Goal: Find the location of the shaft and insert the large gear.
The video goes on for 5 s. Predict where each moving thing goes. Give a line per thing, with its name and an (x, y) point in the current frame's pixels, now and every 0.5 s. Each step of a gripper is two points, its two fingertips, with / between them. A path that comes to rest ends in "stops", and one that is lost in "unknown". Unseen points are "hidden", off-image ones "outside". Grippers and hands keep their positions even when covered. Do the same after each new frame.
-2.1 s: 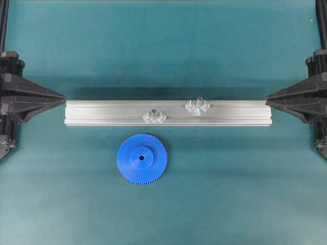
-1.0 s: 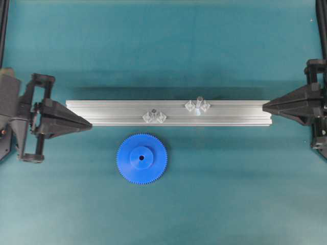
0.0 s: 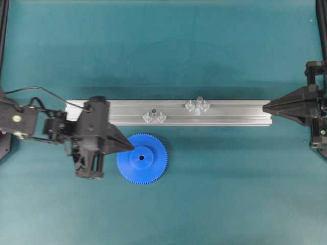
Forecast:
left gripper: (134, 146)/(134, 149) (140, 149)/(140, 152) (142, 148)/(141, 156) (143, 144)/(141, 163) (143, 141)/(141, 168) (143, 141)/(141, 170) (143, 141)/(142, 170) (143, 141)/(142, 171) (143, 141)/(142, 171) (142, 142)/(141, 171) (142, 145)/(141, 170)

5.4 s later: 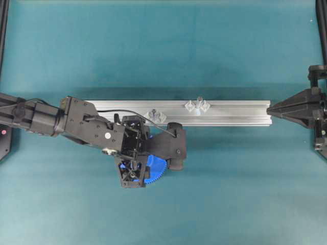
large blue gear: (142, 159) (142, 159) (146, 156) (157, 147) (169, 131) (182, 118) (196, 109) (199, 104) (200, 102) (201, 101) (200, 97)
left gripper: (142, 146)/(141, 168) (142, 146)/(141, 168) (147, 144)/(146, 166) (158, 135)/(156, 157) (170, 119)/(168, 141) (183, 105)/(181, 128) (196, 97)/(195, 120) (200, 91)/(199, 114) (200, 89)/(200, 112) (201, 88)/(201, 111) (200, 84)/(201, 107)

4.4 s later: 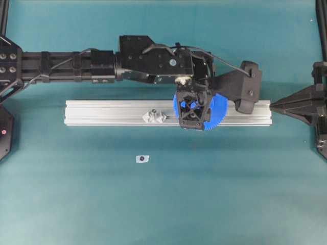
left gripper: (201, 89)/(201, 112) (200, 84)/(201, 107) (200, 85)/(201, 108) (200, 85)/(201, 108) (199, 83)/(200, 106) (200, 86)/(200, 109) (200, 87)/(201, 110) (200, 86)/(201, 109) (200, 85)/(201, 108) (200, 83)/(201, 108) (204, 76)/(206, 104)

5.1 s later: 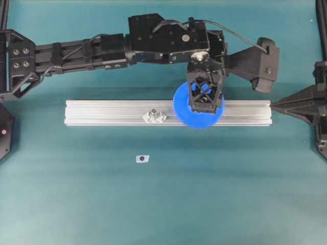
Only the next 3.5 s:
left gripper: (205, 74)/(208, 103) (206, 76)/(208, 105) (201, 76)/(202, 105) (192, 75)/(192, 105) (179, 77)/(179, 107) (169, 81)/(169, 111) (159, 84)/(160, 116) (148, 86)/(149, 118)

